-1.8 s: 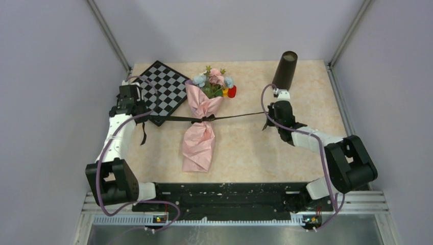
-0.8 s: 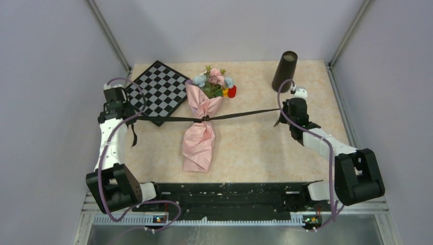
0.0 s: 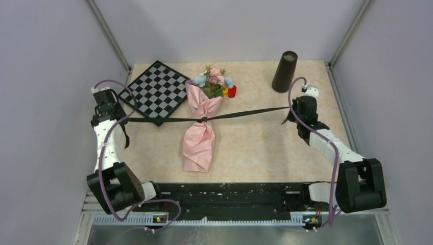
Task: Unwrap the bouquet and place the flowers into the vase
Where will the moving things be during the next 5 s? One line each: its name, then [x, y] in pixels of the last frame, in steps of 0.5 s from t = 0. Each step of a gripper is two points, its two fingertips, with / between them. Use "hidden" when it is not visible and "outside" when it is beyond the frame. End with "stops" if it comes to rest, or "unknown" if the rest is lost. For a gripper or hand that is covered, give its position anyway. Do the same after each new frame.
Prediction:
black ribbon: [204, 118] [204, 119] [205, 119] [206, 119] [206, 119] [207, 120] [209, 122] [210, 124] stops
robot's left gripper: [122, 122]/[122, 122] [117, 125]/[117, 125] [111, 126]/[111, 126] [105, 127]/[105, 127] [102, 128]/[102, 128] [96, 130]/[96, 130] [96, 129]/[97, 129] [117, 120]/[137, 112] [176, 115]/[193, 114] [183, 112]/[198, 109] [184, 117]/[198, 113]
robot's right gripper: [291, 111]/[291, 111] [296, 108]/[296, 108] [297, 107]/[297, 107] [299, 107]/[299, 107] [302, 106]/[302, 106] [304, 106]/[304, 106] [307, 106]/[307, 106] [300, 103]/[315, 110] [257, 113]/[271, 112] [214, 127]/[223, 123] [207, 126]/[214, 122]

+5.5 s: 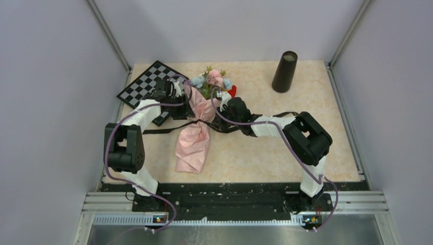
robot's left gripper: [188, 118]/[194, 116] [189, 120]/[193, 118] [190, 120]/[193, 119] [190, 119]/[193, 119] [188, 120]/[195, 118] [176, 113]/[193, 111] [166, 137]/[184, 133] [164, 137]/[182, 134] [168, 133]/[186, 133] [180, 130]/[182, 131] [184, 126]/[186, 126]
robot's right gripper: [211, 124]/[211, 124] [215, 130]/[215, 130] [215, 128]/[215, 128] [208, 110]/[208, 110] [204, 113]/[210, 110] [207, 120]/[215, 114] [211, 123]/[220, 116] [213, 123]/[221, 116] [213, 122]/[221, 116] [214, 123]/[222, 117] [212, 140]/[221, 135]

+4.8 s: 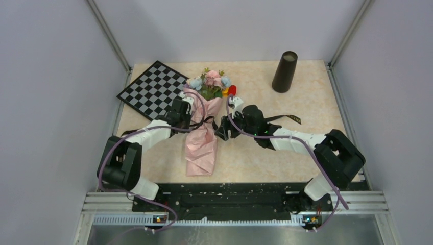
flower bouquet in pink wrapping: [203, 121] [203, 121] [207, 119] [215, 112] [216, 114] [216, 114] [216, 114] [216, 116] [215, 119] [213, 121] [206, 122]
black ribbon: [210, 122] [210, 122] [211, 122] [215, 119] [216, 119] stops
robot's left gripper: [185, 128]/[185, 128] [179, 126]/[187, 128] [178, 125]/[192, 126] [183, 128]/[198, 132] [184, 122]/[198, 128] [192, 120]/[201, 127] [199, 124]/[199, 124] [200, 116]/[200, 116] [194, 114]/[194, 114] [192, 114]/[192, 114] [193, 117]/[193, 117]
robot's right gripper: [214, 133]/[223, 127] [209, 144]/[217, 141] [214, 143]/[215, 143] [227, 133]/[227, 133] [229, 135]/[229, 135] [229, 136]/[229, 136] [229, 136]/[229, 136] [229, 137]/[229, 137] [228, 139]/[228, 139] [228, 140]/[228, 140] [224, 132]/[230, 128]

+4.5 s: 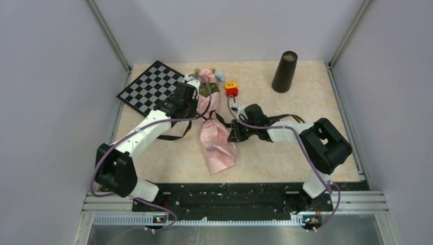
flower bouquet in pink wrapping: [213, 121] [205, 122] [197, 123] stops
black ribbon: [219, 121] [217, 122] [212, 122] [211, 123] [212, 124] [212, 124] [211, 124] stops
robot's left gripper: [192, 113]/[192, 113] [193, 117]/[193, 117] [190, 117]/[190, 117] [193, 117]/[193, 117] [195, 118]/[195, 118] [194, 117]/[194, 117] [185, 114]/[185, 114] [194, 118]/[194, 118] [188, 118]/[190, 118] [177, 112]/[188, 113] [179, 115]/[192, 116]
robot's right gripper: [228, 140]/[229, 140] [223, 131]/[229, 127] [205, 126]/[209, 122] [198, 133]/[204, 129] [203, 142]/[210, 137] [208, 142]/[208, 142] [209, 142]/[209, 141] [207, 136]/[214, 132] [200, 123]/[203, 120] [195, 126]/[198, 124] [195, 128]/[198, 125]

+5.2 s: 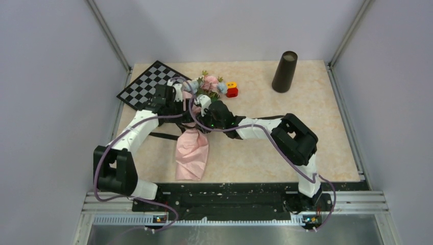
robot's left gripper: [180, 120]/[194, 120] [187, 122]/[192, 122] stops
robot's right gripper: [195, 127]/[198, 124] [196, 125]/[196, 125] [199, 126]/[199, 126] [204, 128]/[204, 128] [208, 128]/[208, 128] [218, 124]/[219, 124] [206, 123]/[210, 121] [199, 127]/[202, 124] [199, 127]/[201, 125] [200, 126]/[200, 126] [206, 129]/[206, 129]

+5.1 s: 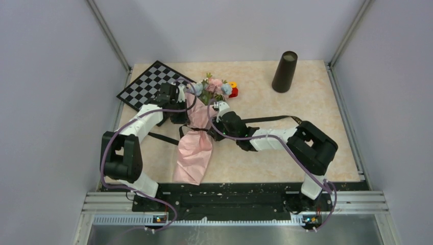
robot's left gripper: [189, 123]/[189, 123] [190, 123]/[190, 123] [183, 119]/[195, 119] [176, 112]/[194, 113] [179, 112]/[195, 113] [180, 112]/[195, 114] [181, 113]/[195, 114] [182, 113]/[195, 114] [194, 116]/[206, 121] [198, 124]/[207, 127] [199, 126]/[206, 128]
robot's right gripper: [208, 132]/[208, 132] [209, 132]/[209, 132] [208, 129]/[213, 127] [212, 128]/[219, 124] [205, 128]/[209, 125] [203, 128]/[206, 126] [203, 127]/[205, 126] [205, 128]/[205, 128] [213, 131]/[213, 131] stops

